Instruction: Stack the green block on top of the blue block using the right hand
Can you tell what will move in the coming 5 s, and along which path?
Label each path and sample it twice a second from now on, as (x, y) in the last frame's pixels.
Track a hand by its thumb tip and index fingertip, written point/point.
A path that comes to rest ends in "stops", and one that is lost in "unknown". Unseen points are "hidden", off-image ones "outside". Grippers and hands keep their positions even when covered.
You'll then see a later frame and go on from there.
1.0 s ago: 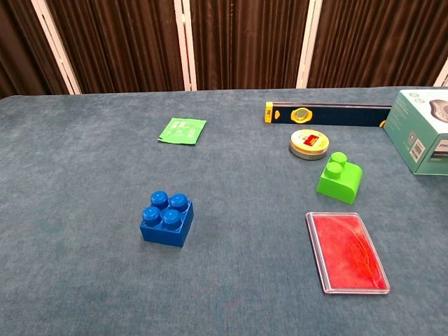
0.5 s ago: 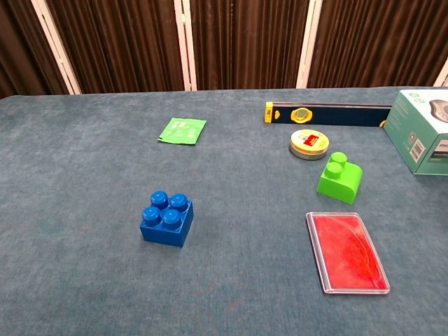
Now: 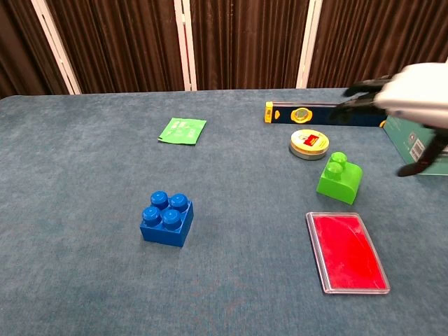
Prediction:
green block: (339, 179) (339, 179) (341, 181) (344, 184) (297, 168) (190, 199) (156, 201) (161, 193) (165, 201) (169, 208) (170, 207)
five-fingered robot hand: (400, 173)/(331, 117) (363, 180)/(296, 147) (365, 183)/(305, 161) (373, 187)/(328, 168) (328, 173)/(283, 148) (226, 191)/(168, 179) (190, 190)/(133, 186) (193, 182)/(139, 178) (196, 190)/(144, 187) (199, 198)/(147, 195) (200, 197)/(144, 197)

